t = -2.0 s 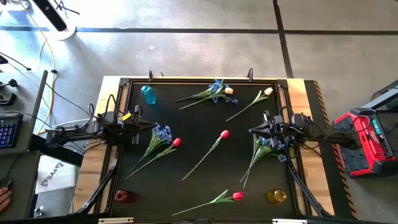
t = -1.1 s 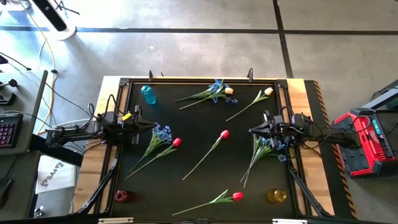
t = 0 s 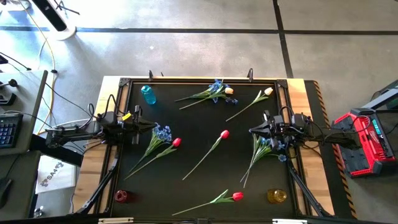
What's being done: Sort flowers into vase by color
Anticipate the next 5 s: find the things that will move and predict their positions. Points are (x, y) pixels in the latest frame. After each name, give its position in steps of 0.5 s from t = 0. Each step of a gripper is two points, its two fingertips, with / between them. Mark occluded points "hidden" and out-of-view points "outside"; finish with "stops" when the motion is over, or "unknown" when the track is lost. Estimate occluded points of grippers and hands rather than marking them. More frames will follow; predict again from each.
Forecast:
pale yellow tulip: (252, 103) (252, 103) (252, 103) (252, 103) (252, 103) (252, 103) (252, 103) (252, 103) (252, 103) (250, 100) (242, 80)
left gripper: (157, 124)/(157, 126) (155, 117)/(155, 118) (154, 114)/(154, 115) (155, 110)/(155, 112) (164, 109)/(164, 111) (165, 110)/(164, 112) (164, 109)/(163, 111) (166, 111)/(165, 113) stops
right gripper: (249, 129)/(249, 131) (249, 126)/(249, 128) (253, 119)/(253, 120) (254, 104)/(254, 107) (254, 101)/(254, 104) (248, 102)/(250, 108) (249, 100)/(253, 107) (250, 100)/(255, 106) (252, 102)/(255, 105) (250, 102)/(251, 103) (241, 93)/(242, 94)

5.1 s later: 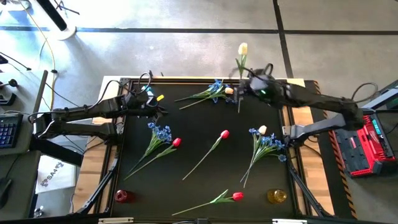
pale yellow tulip: (241, 76) (245, 103) (235, 104) (237, 113) (241, 124) (251, 144) (272, 177) (284, 187) (281, 189) (272, 188) (275, 187)
left gripper: (168, 110)/(169, 113) (182, 110)/(183, 115) (205, 117)/(206, 124) (210, 119)/(210, 128) (211, 121)/(211, 129) (210, 123)/(210, 132) (209, 127)/(210, 136) (208, 129)/(209, 138) (207, 129)/(208, 139) (207, 130)/(208, 140) (204, 135)/(206, 143)
right gripper: (239, 91)/(240, 93) (243, 110)/(243, 111) (233, 111)/(233, 113) (235, 120)/(235, 122) (240, 130)/(240, 132) (251, 147)/(251, 149) (271, 175)/(271, 177) (284, 186)/(285, 188) (282, 189)/(283, 191) (280, 189)/(283, 194) (288, 186)/(292, 193)

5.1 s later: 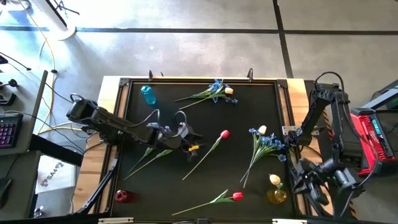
pale yellow tulip: (209, 98) (209, 98) (209, 98) (209, 98) (209, 98) (212, 95) (221, 88) (230, 82) (239, 84) (240, 86) (241, 88)
left gripper: (204, 136)/(205, 144) (200, 123)/(199, 133) (194, 111)/(193, 120) (190, 101)/(190, 109) (192, 101)/(192, 107) (196, 100)/(196, 105) (204, 99)/(204, 103) (211, 98)/(211, 100) (218, 104)/(218, 106) (219, 107)/(219, 109) (219, 108)/(219, 111)
right gripper: (290, 185)/(294, 192) (278, 156)/(280, 161) (271, 144)/(274, 151) (265, 135)/(268, 142) (262, 134)/(265, 142) (258, 132)/(261, 140) (252, 126)/(256, 135) (246, 121)/(251, 129) (247, 100)/(244, 108) (240, 93)/(235, 97) (236, 93)/(234, 95)

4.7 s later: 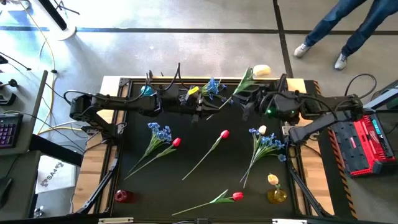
pale yellow tulip: (240, 86) (242, 88) (256, 97) (275, 109) (276, 131) (277, 145) (279, 152) (279, 156) (279, 158) stops
left gripper: (219, 108)/(219, 110) (219, 108)/(218, 112) (219, 110)/(218, 116) (218, 114)/(218, 121) (218, 119)/(218, 125) (218, 120)/(218, 126) (217, 119)/(218, 126) (217, 119)/(218, 125) (216, 117)/(218, 123) (216, 115)/(218, 122) (217, 114)/(218, 120)
right gripper: (237, 92)/(233, 95) (236, 93)/(234, 96) (249, 103)/(249, 105) (270, 117)/(270, 119) (271, 138)/(271, 140) (273, 149)/(273, 151) (273, 156)/(273, 158) (273, 160)/(273, 162) stops

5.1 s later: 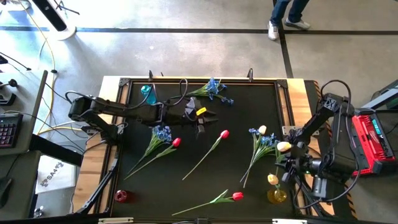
pale yellow tulip: (279, 160) (279, 161) (279, 166) (282, 169) (286, 170) (285, 175) (281, 185) stops
right gripper: (274, 163)/(274, 165) (274, 163)/(274, 165) (275, 168)/(275, 170) (277, 171)/(277, 173) (281, 175)/(281, 177) (279, 180)/(279, 182) (279, 186)/(279, 189) (285, 183)/(285, 191) (289, 178)/(288, 190) (285, 157)/(285, 167) (276, 125)/(277, 130)

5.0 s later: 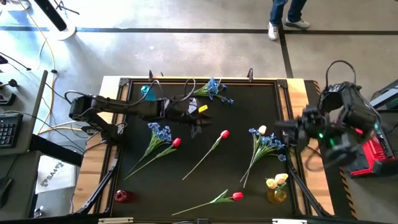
pale yellow tulip: (254, 154) (254, 154) (254, 154) (254, 154) (254, 154) (254, 154) (254, 154) (254, 154) (254, 153) (254, 150) (253, 144)
blue flower bunch: (262, 151) (262, 151) (262, 151) (262, 151) (262, 151) (262, 151) (262, 151) (263, 151) (263, 150) (263, 146) (263, 139)
left gripper: (213, 117)/(213, 123) (214, 117)/(213, 123) (217, 119)/(214, 125) (207, 114)/(204, 121) (202, 113)/(199, 119) stops
right gripper: (275, 123)/(277, 128) (256, 116)/(258, 121) (236, 117)/(239, 122) (236, 124)/(242, 127) (245, 132)/(254, 133) (250, 136)/(259, 136) (253, 137)/(259, 137) (254, 137)/(257, 137) (253, 136)/(255, 136) (251, 133)/(254, 133) (251, 130)/(253, 130)

